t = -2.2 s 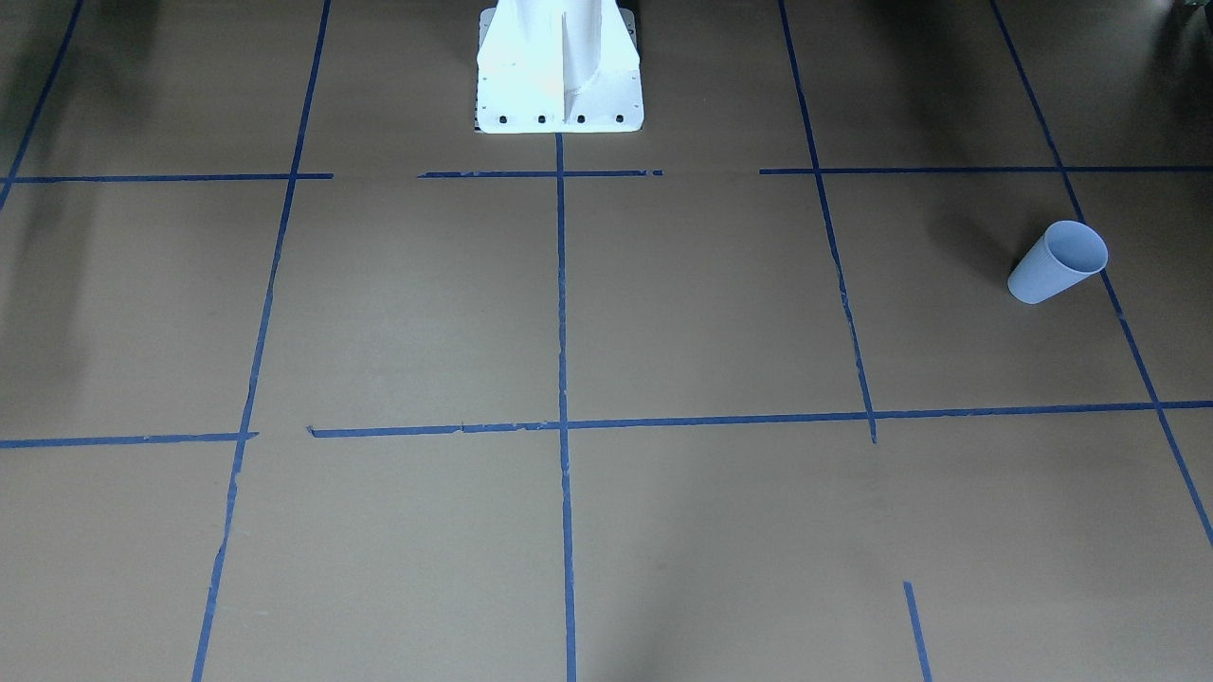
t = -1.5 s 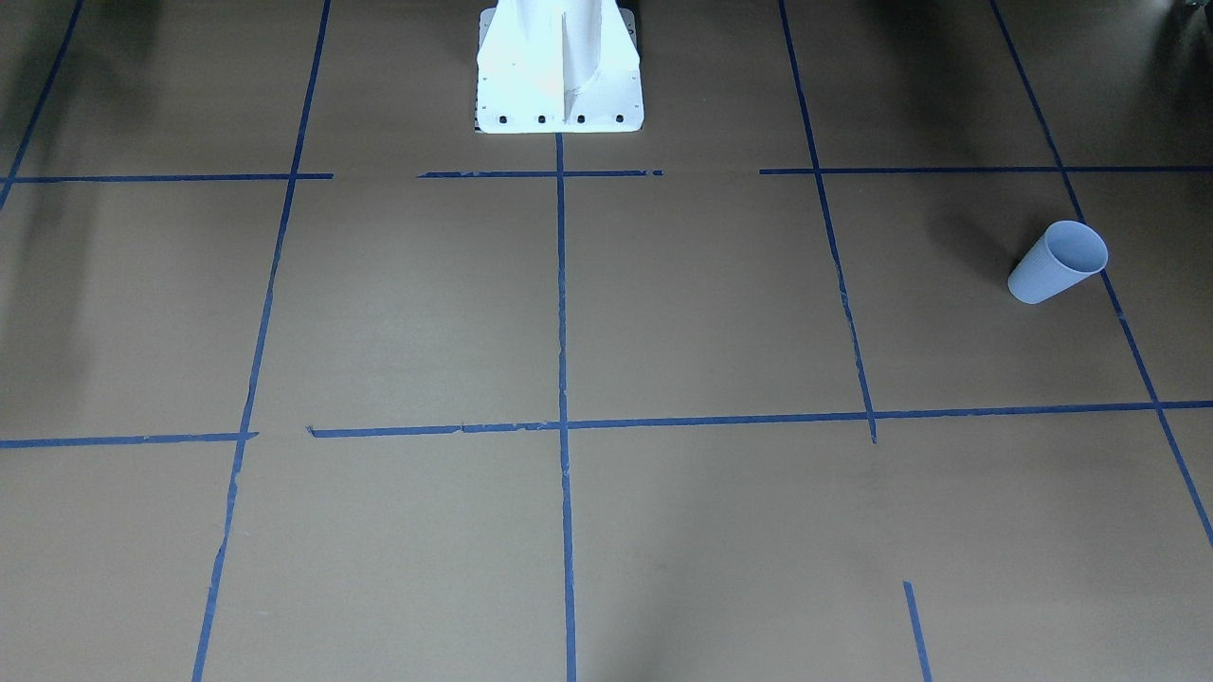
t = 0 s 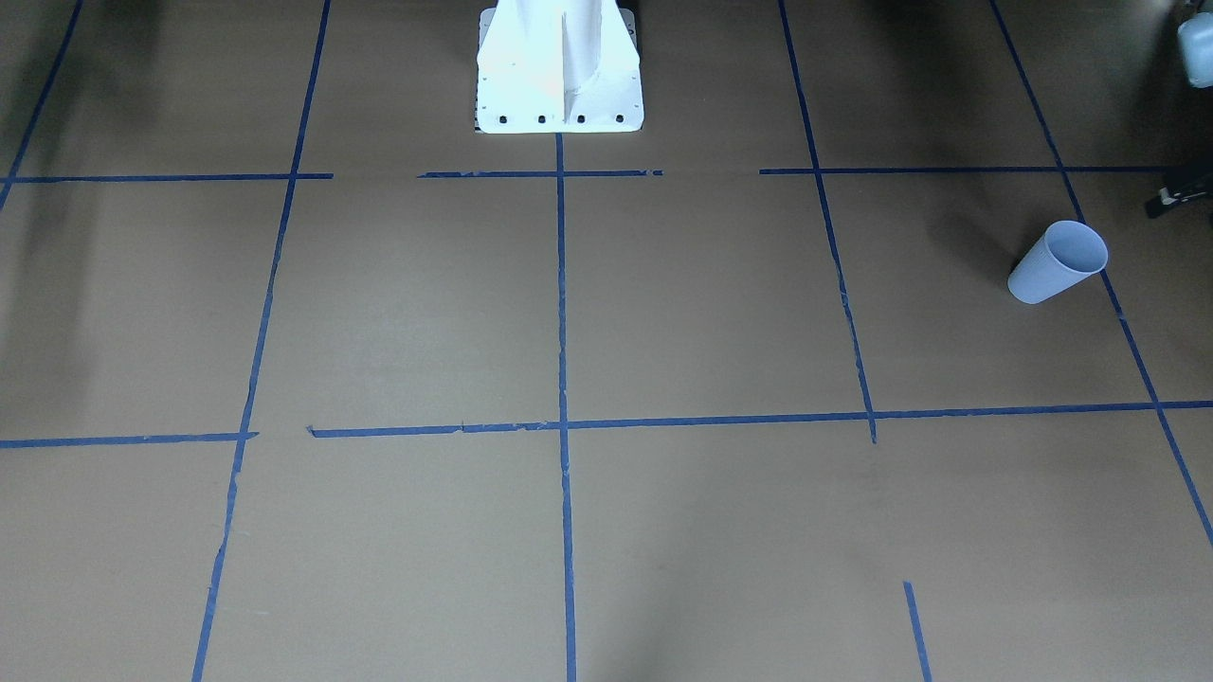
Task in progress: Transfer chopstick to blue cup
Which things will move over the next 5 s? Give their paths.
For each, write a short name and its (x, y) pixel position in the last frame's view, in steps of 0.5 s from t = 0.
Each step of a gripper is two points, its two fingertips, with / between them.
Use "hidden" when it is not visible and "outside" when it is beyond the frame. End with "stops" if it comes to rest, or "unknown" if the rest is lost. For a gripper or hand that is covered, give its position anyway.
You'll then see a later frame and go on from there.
blue cup: (1058, 261) (1058, 261) (1041, 268) (1013, 279) (894, 283) (731, 285) (569, 286) (556, 287) stops
robot's left gripper: (1182, 235)/(1122, 228) (1159, 258)/(1100, 250) (1130, 262)/(1073, 253) (1071, 282)/(1061, 280) (895, 287)/(892, 287) (641, 273)/(638, 273) (589, 280)/(586, 280) (591, 283)/(587, 283) (592, 282)/(586, 282) (617, 265)/(556, 263) (686, 230)/(614, 227)

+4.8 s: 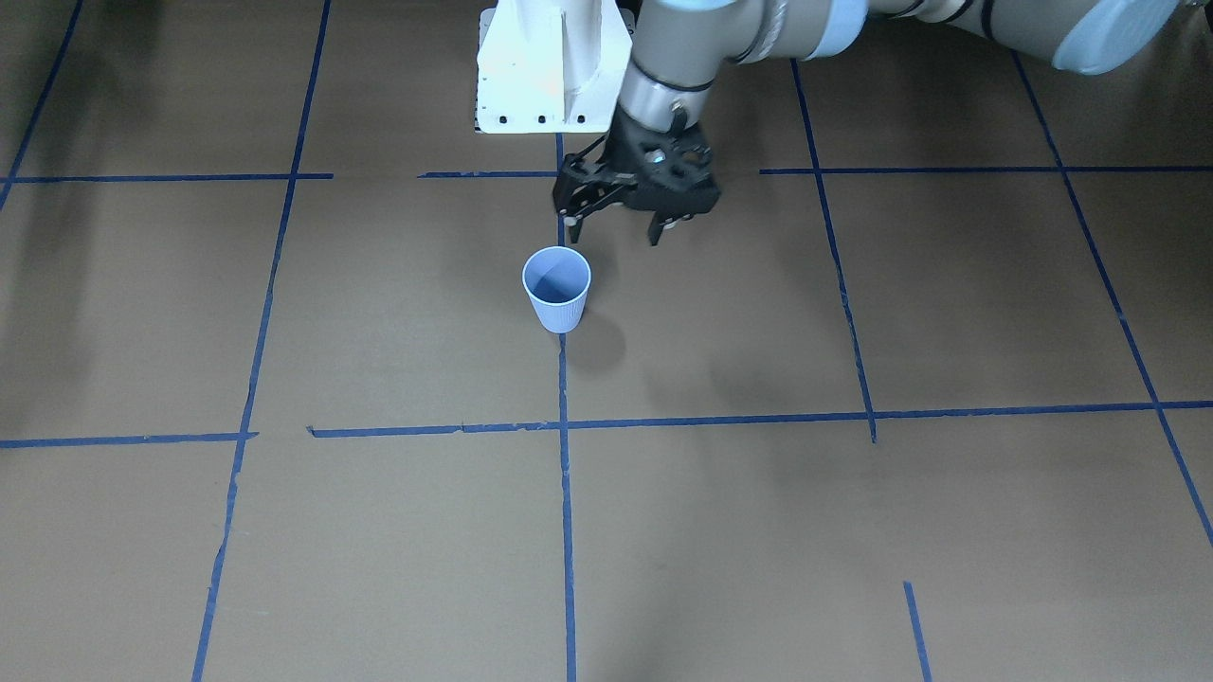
pink chopstick: hidden hidden hidden hidden hidden hidden hidden hidden hidden (280, 251) (467, 249)
robot's left gripper: (652, 239)/(580, 237) (758, 224)/(687, 225) (775, 212)/(705, 213) (776, 210)/(705, 211) (776, 211)/(706, 212) (773, 212)/(704, 214) (774, 212)/(705, 215) stops
robot's right gripper: outside outside outside outside outside outside outside outside outside (289, 176)/(282, 177) (477, 191)/(471, 190)

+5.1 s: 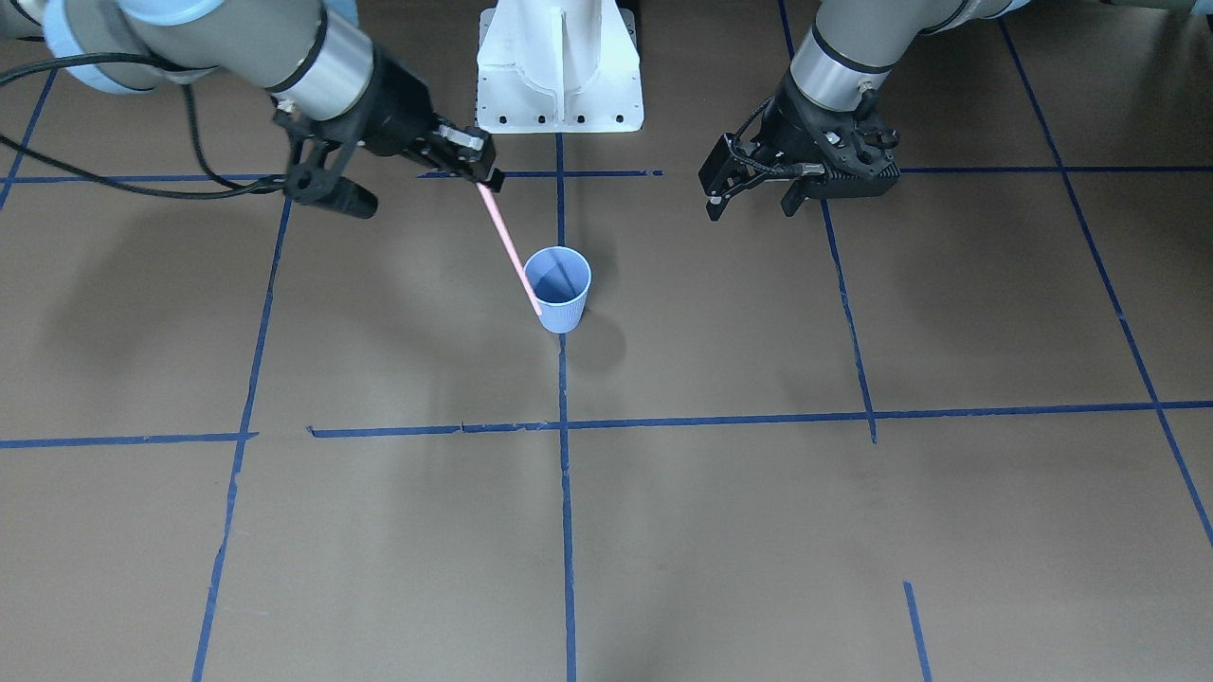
pink chopstick: (510, 248) (529, 246) (547, 244) (566, 243) stops
robot's left gripper: (781, 211)/(713, 215) (781, 212)/(712, 215) (780, 212)/(712, 215) (785, 211)/(717, 214) (864, 211)/(798, 211) (1023, 213)/(951, 203) outside/(1162, 224) outside outside outside outside
robot's right gripper: (499, 186)/(493, 185) (533, 167)/(527, 165) (539, 185)/(532, 183) (523, 223)/(493, 210) (298, 265)/(250, 242) (49, 272)/outside outside outside outside outside outside

